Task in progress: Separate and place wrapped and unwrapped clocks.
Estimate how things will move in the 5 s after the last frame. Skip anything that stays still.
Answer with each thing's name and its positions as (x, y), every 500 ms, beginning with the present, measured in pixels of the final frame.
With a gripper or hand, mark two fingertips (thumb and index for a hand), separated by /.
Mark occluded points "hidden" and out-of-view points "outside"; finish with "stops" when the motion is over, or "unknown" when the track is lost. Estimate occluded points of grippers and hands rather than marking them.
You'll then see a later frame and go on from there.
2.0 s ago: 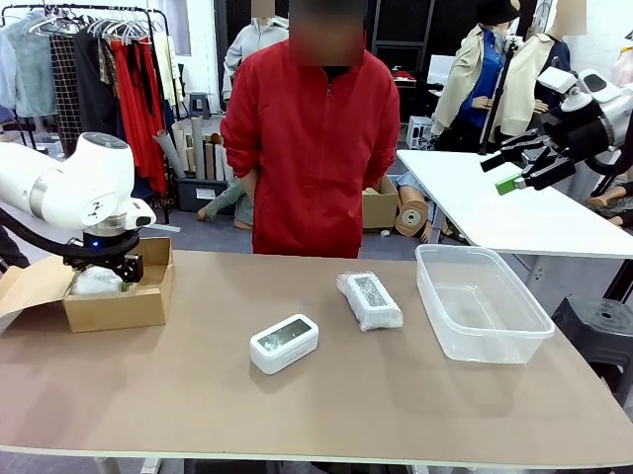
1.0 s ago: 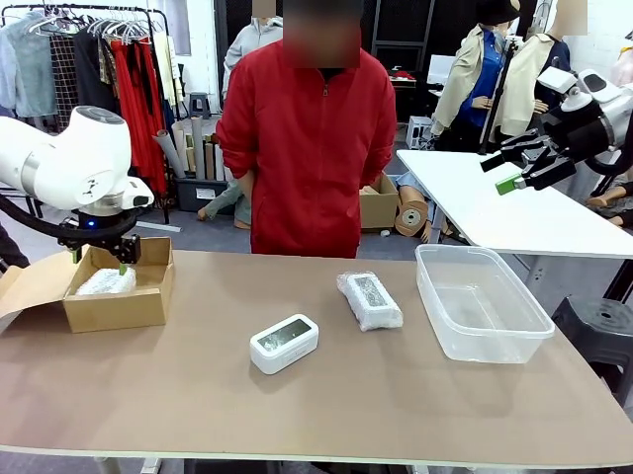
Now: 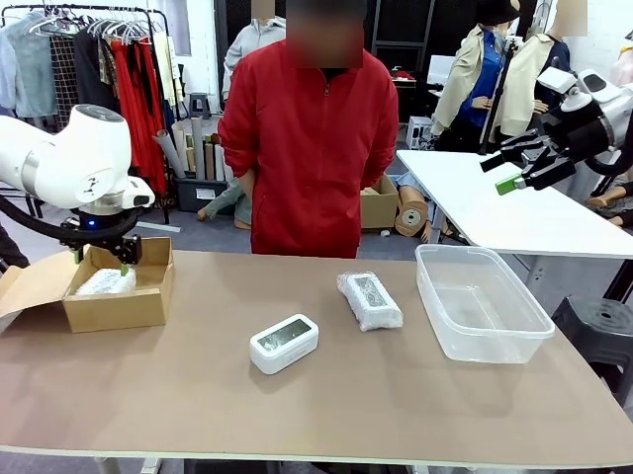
hand on the left: outside outside outside outside outside outside outside (246, 262)/(241, 273) (263, 250)/(258, 260) (269, 217)/(266, 225) (285, 199)/(279, 211)
hand on the right: outside outside outside outside outside outside outside outside (362, 264)/(366, 276) (372, 263)/(377, 275) (383, 261)/(386, 273)
robot's left gripper: (121, 273)/(80, 261) (154, 263)/(122, 253) (169, 211)/(148, 203) (174, 179)/(164, 170) (164, 178)/(168, 161) stops

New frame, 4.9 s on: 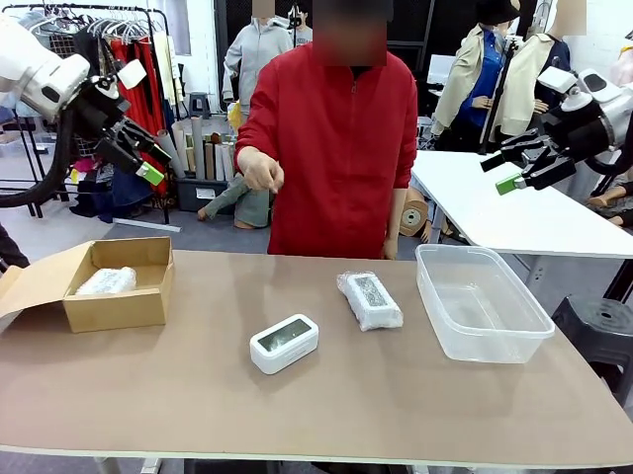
hand on the left: (280, 184)/(275, 193) (299, 245)/(291, 268) (299, 246)/(292, 272) (296, 241)/(289, 264) (292, 238)/(286, 261) (289, 238)/(284, 261) (285, 236)/(280, 259) (284, 233)/(280, 256) (285, 229)/(281, 252) (287, 227)/(285, 250) (286, 227)/(285, 249)
robot's right gripper: (483, 169)/(497, 189) (483, 169)/(497, 189) (483, 169)/(497, 189) (483, 170)/(497, 189) (442, 197)/(459, 215) (409, 215)/(425, 229) (377, 239)/(393, 254) (331, 250)/(347, 271) (297, 265)/(316, 289) (297, 268)/(317, 292) (297, 275)/(318, 299)

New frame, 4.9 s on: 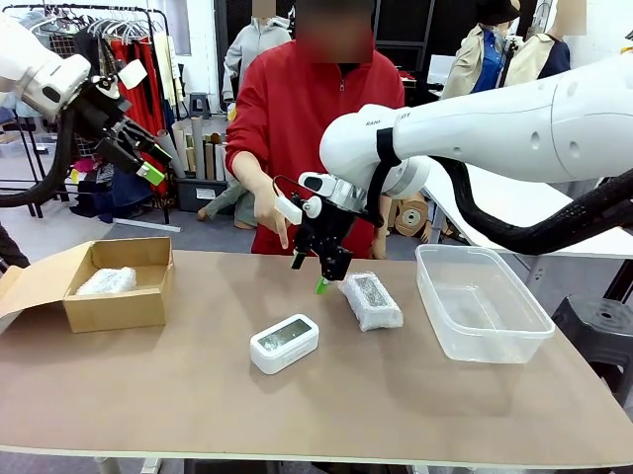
white unwrapped digital clock: (284, 344) (284, 344) (284, 344) (284, 344) (284, 344) (284, 344) (279, 335) (277, 306) (281, 246) (288, 187) (293, 173)
hand on the left: (287, 226)/(286, 248) (284, 230)/(282, 253) (283, 233)/(279, 256) (284, 234)/(281, 257) (285, 234)/(282, 257) (285, 233)/(282, 256) (264, 233)/(261, 249) (252, 233)/(248, 245) outside outside outside
robot's right gripper: (297, 272)/(317, 295) (291, 293)/(315, 316) (288, 308)/(310, 332) (285, 319)/(307, 343) (277, 328)/(300, 352) (274, 338)/(296, 361) (274, 343)/(293, 361) (260, 304)/(279, 324) (268, 245)/(284, 265) (280, 186)/(291, 207) (288, 163)/(298, 187)

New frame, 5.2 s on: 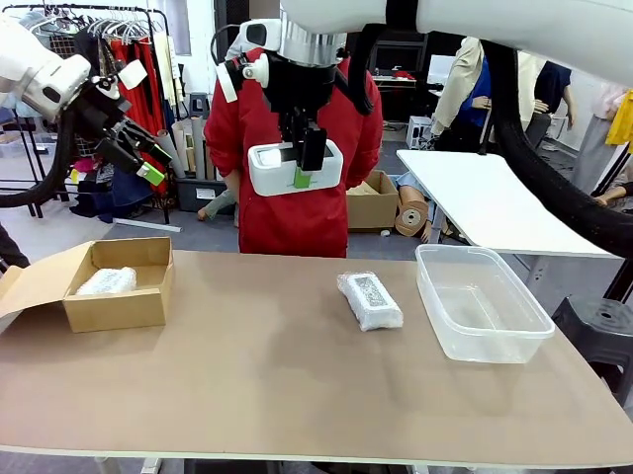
white unwrapped digital clock: (295, 168) (296, 168) (297, 168) (331, 171) (375, 174) (435, 207) (452, 219) (459, 223) (480, 229) (487, 240) (476, 262)
robot's right gripper: (287, 165)/(297, 188) (287, 165)/(297, 189) (288, 166)/(297, 189) (313, 157)/(317, 179) (371, 170)/(361, 189) (436, 202)/(416, 221) (460, 216)/(437, 235) (458, 217)/(435, 236) (494, 222)/(468, 232) (498, 237)/(471, 242) (487, 266)/(459, 268)

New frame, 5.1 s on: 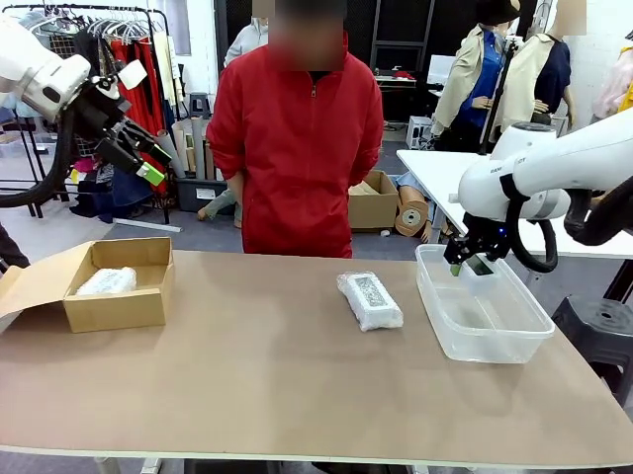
white unwrapped digital clock: (473, 268) (472, 279) (472, 282) (474, 292) (475, 301) (477, 309) stops
robot's right gripper: (485, 269)/(457, 272) (484, 283)/(455, 284) (483, 287)/(455, 287) (488, 300)/(459, 300) (489, 312)/(460, 312) (489, 314)/(460, 314) (493, 314)/(457, 313) (493, 314)/(457, 313) (494, 311)/(458, 311) (498, 300)/(462, 302) (499, 300)/(463, 302)

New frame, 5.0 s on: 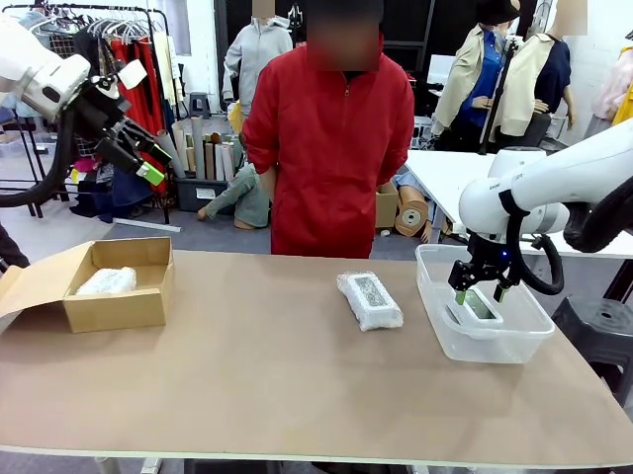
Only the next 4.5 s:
robot's right gripper: (499, 300)/(463, 302) (499, 300)/(463, 302) (498, 300)/(463, 302) (498, 273)/(470, 284) (484, 236)/(472, 254) (468, 195)/(474, 213) (462, 176)/(476, 194) (447, 155)/(464, 175) (458, 143)/(467, 157) (457, 144)/(466, 157)

